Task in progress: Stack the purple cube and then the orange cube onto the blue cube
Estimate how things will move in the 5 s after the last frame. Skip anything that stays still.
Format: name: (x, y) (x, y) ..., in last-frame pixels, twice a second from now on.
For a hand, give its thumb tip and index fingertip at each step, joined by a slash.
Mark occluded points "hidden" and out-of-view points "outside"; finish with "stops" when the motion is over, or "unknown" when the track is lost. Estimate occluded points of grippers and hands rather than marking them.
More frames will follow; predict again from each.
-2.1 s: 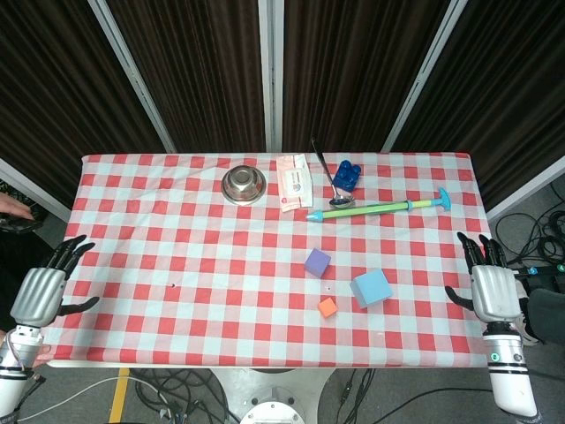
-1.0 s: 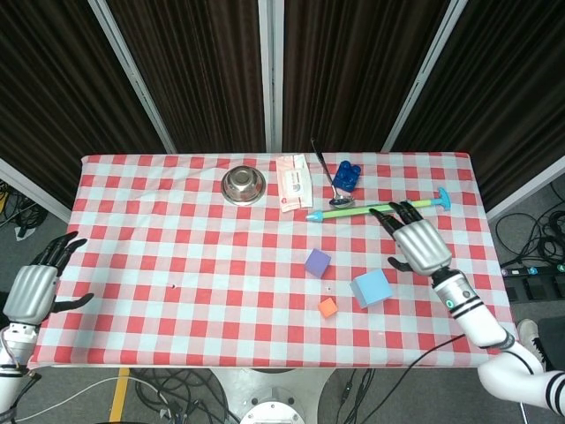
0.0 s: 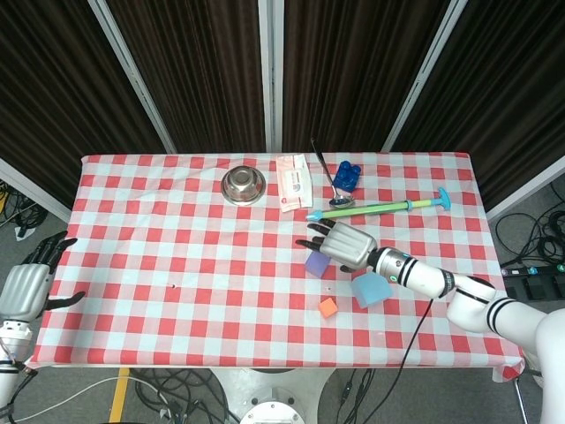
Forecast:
purple cube: (318, 262) (318, 262) (318, 263) (317, 262) (316, 257) (323, 247) (351, 257) (379, 272) (381, 282) stops
right robot hand: (341, 269)/(296, 241) (335, 270)/(291, 245) (329, 271)/(286, 247) (325, 269)/(284, 246) (324, 264)/(284, 239) (332, 254)/(292, 222) (359, 267)/(324, 225) (386, 284)/(355, 237) (388, 293)/(361, 245) stops

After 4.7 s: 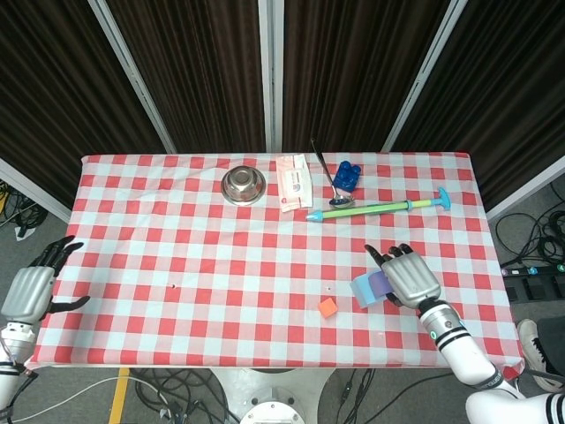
right robot hand: (387, 295)/(365, 245) (382, 293)/(364, 242) (382, 295)/(363, 244) (382, 297)/(362, 246) (376, 301)/(349, 246) (347, 309)/(303, 264) (341, 318)/(290, 284) (345, 320)/(297, 288) (342, 321)/(295, 292) (340, 320)/(294, 291) (335, 317)/(293, 289)

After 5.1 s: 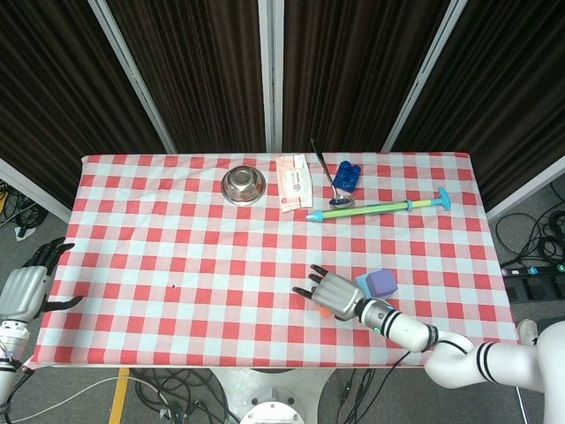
orange cube: (328, 307) (326, 307) (324, 300) (318, 277) (354, 264) (387, 272) (400, 277) (392, 277) (390, 279) stops
right robot hand: (335, 316)/(292, 288) (332, 314)/(290, 286) (329, 308)/(288, 279) (324, 285)/(282, 250) (359, 274)/(321, 227) (392, 282)/(357, 234) (404, 287)/(366, 244) (397, 285)/(358, 246) (395, 287)/(357, 247) stops

